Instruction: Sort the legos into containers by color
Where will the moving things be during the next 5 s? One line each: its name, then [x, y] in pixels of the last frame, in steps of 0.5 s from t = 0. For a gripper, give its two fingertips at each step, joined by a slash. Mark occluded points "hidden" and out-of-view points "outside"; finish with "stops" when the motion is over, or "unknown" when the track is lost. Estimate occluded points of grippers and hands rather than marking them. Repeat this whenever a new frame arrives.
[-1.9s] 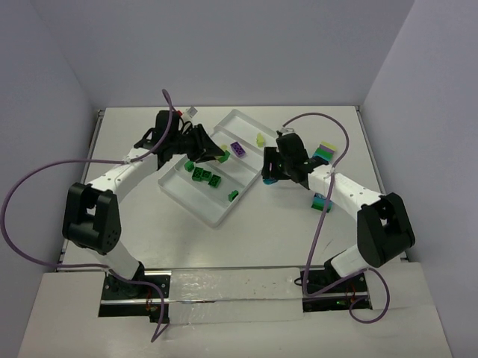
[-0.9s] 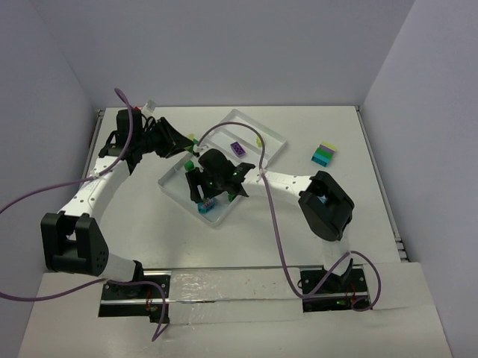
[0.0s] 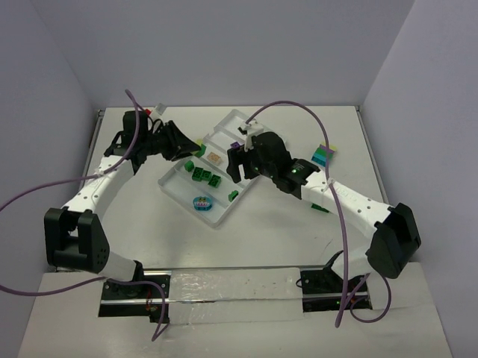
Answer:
green square brick: [199, 151] [214, 161] [217, 162] [219, 163] [223, 170] [226, 178] [226, 183] stops
lime rectangular brick: [196, 146] [211, 157] [213, 159] [214, 160] [209, 154] [207, 146] [213, 136] [230, 119] [243, 112] [243, 124] [240, 128]
robot's left gripper: [196, 151]/[200, 148] [211, 162]/[215, 158] [215, 165]/[219, 161] [215, 164]/[219, 160] [208, 158]/[212, 154] [205, 152]/[209, 148] [209, 145]/[213, 140] [228, 124]/[232, 120] [243, 114]/[247, 110] [243, 116]/[250, 108] [240, 119]/[249, 111]
robot's right gripper: [227, 170]/[246, 161] [223, 176]/[239, 165] [216, 170]/[227, 162] [216, 169]/[223, 163] [219, 173]/[226, 168] [225, 180]/[232, 176] [220, 185]/[236, 176] [247, 157]/[268, 155] [270, 159]/[290, 162] [272, 162]/[293, 165] [286, 164]/[307, 169]

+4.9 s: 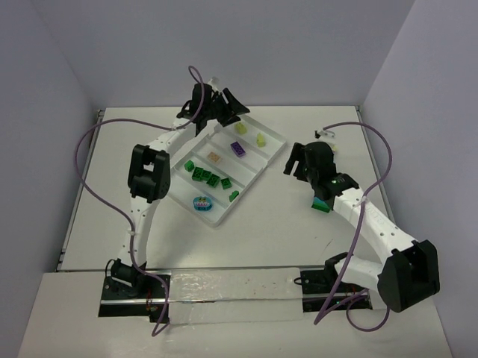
purple oval printed brick: hidden [323, 195] [320, 195] [308, 193] [297, 191] [293, 189] [289, 187] [288, 186] [287, 185] [285, 181] [279, 181]
teal square brick: [326, 204] [326, 204] [322, 201] [310, 193] [300, 185] hidden hidden hidden hidden hidden hidden
teal square brick: [317, 201] [317, 201] [313, 199] [302, 191] [291, 183] [288, 182] [285, 181] [284, 180] hidden hidden hidden
green flat plate: [320, 207] [320, 207] [317, 203] [306, 191] [297, 180] hidden hidden hidden hidden hidden hidden
robot's left gripper: [240, 119]/[249, 111] [239, 126]/[253, 122] [226, 142]/[241, 140] [225, 146]/[241, 143] [226, 147]/[241, 144] [222, 147]/[238, 145] [221, 143]/[237, 141] [221, 143]/[237, 142] [221, 143]/[236, 142] [230, 151]/[245, 149] [254, 156]/[264, 150]
robot's right gripper: [288, 164]/[308, 170] [318, 182]/[335, 195] [312, 192]/[328, 204] [282, 190]/[301, 197] [289, 176]/[309, 183] [284, 187]/[307, 191] [278, 190]/[301, 191] [279, 188]/[302, 190] [280, 185]/[296, 187] [271, 174]/[287, 175] [265, 181]/[279, 179]

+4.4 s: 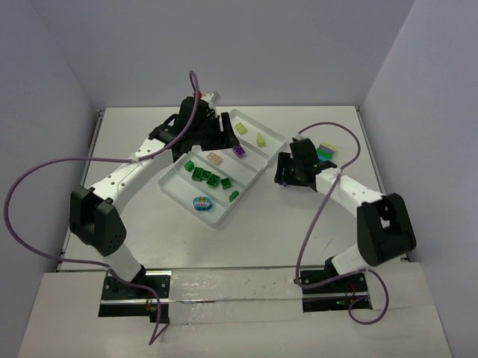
purple oval printed brick: [286, 181] [280, 181] [274, 181] [270, 181] [270, 181] [270, 181] [266, 176] [257, 166] [249, 157] stops
teal square brick: hidden hidden hidden [266, 174] [265, 175] [253, 158] [235, 147] [212, 145] [193, 143] [193, 143] [200, 146]
teal square brick: hidden hidden hidden hidden hidden [238, 154] [226, 150] [204, 149] [186, 148] [186, 148] [191, 151]
green flat plate: hidden hidden hidden [263, 170] [262, 170] [248, 155] [230, 144] [206, 143] [187, 142] [187, 142] [194, 144]
robot's left gripper: [224, 146]/[239, 144] [249, 158]/[261, 153] [260, 168]/[270, 162] [265, 172]/[272, 168] [266, 173]/[270, 170] [256, 166]/[260, 163] [229, 148]/[233, 144] [187, 140]/[192, 136] [184, 146]/[189, 142] [184, 147]/[189, 142] [187, 149]/[193, 145]
robot's right gripper: [275, 179]/[292, 181] [266, 180]/[281, 178] [263, 184]/[277, 181] [263, 185]/[277, 182] [263, 186]/[277, 183] [260, 183]/[275, 180] [262, 178]/[277, 176] [242, 162]/[257, 162] [240, 157]/[256, 158] [242, 154]/[262, 156] [243, 152]/[263, 154]

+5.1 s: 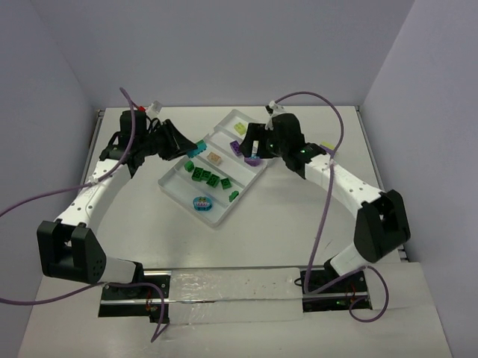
teal square brick: [202, 147] [218, 154] [225, 156] [225, 155] [227, 166] [228, 180] [199, 185] [190, 194] stops
teal square brick: [193, 152] [209, 158] [216, 160] [216, 159] [215, 155] [200, 138] [174, 136] [165, 139] [171, 139] [184, 152] [195, 165]
green flat plate: [196, 145] [213, 151] [222, 152] [222, 151] [221, 148] [204, 130] [175, 128] [165, 131] [172, 133] [188, 146] [200, 160]
robot's left gripper: [191, 150]/[196, 146] [210, 156]/[212, 154] [217, 155]/[218, 153] [217, 154]/[217, 152] [216, 152]/[216, 150] [204, 137]/[206, 134] [171, 134]/[175, 129] [160, 136]/[165, 131] [163, 137]/[168, 132] [189, 149]/[192, 145] [197, 159]/[199, 157]
robot's right gripper: [239, 149]/[258, 148] [228, 165]/[240, 158] [222, 158]/[230, 153] [223, 156]/[225, 155] [224, 163]/[227, 162] [230, 178]/[235, 176] [198, 187]/[205, 184] [179, 188]/[191, 184] [192, 181]/[205, 176] [212, 162]/[224, 157] [225, 171]/[235, 160]

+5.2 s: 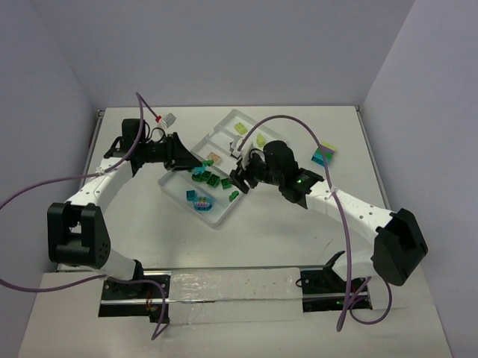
teal square brick: [199, 169] [207, 177] [208, 177] [207, 177] [207, 175] [208, 173] [209, 173] [205, 178] [191, 181] [173, 181] [178, 184]
green flat plate: [205, 164] [214, 172] [215, 173] [215, 174] [216, 172] [216, 170] [216, 171] [216, 163] [218, 158] [222, 160] [222, 183]
robot's left gripper: [199, 166]/[202, 163] [208, 173]/[211, 171] [209, 174]/[212, 172] [208, 173]/[212, 171] [205, 172]/[213, 168] [206, 173]/[212, 171] [207, 175]/[211, 173] [206, 188]/[209, 186] [176, 179]/[184, 176] [170, 184]/[177, 180] [160, 184]/[180, 174]
robot's right gripper: [228, 180]/[237, 164] [221, 178]/[226, 161] [216, 177]/[218, 169] [216, 177]/[217, 173] [218, 175]/[219, 171] [217, 174]/[218, 170] [217, 174]/[218, 170] [219, 165]/[221, 162] [226, 159]/[228, 156] [223, 164]/[225, 163] [218, 182]/[221, 180]

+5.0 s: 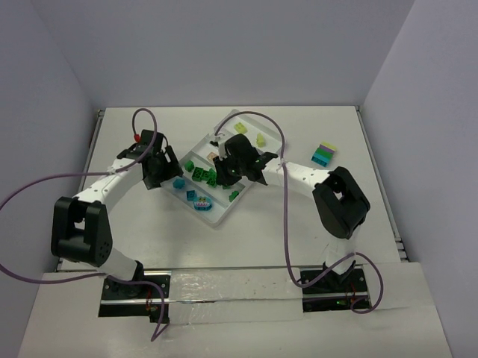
green flat plate: [222, 182] [220, 195] stops
lime, purple, green and teal brick stack: [323, 154] [323, 154] [323, 154] [323, 154] [323, 154] [323, 154] [323, 156] [301, 161] [274, 171] [264, 177] [262, 179]
robot's left gripper: [161, 185]/[180, 175] [156, 173]/[176, 163] [162, 172]/[182, 162] [179, 172]/[199, 164] [182, 173]/[202, 166] [184, 172]/[203, 165] [184, 172]/[203, 165] [202, 152]/[220, 145] [235, 153]/[248, 146] [249, 171]/[263, 166] [257, 173]/[264, 170]
robot's right gripper: [218, 181]/[220, 180] [216, 190]/[229, 181] [274, 143]/[296, 144] [314, 142]/[334, 153] [315, 146]/[334, 156] [313, 151]/[332, 160] [315, 154]/[330, 161] [295, 158]/[312, 163] [267, 181]/[283, 178] [260, 185]/[274, 181] [259, 187]/[273, 181]

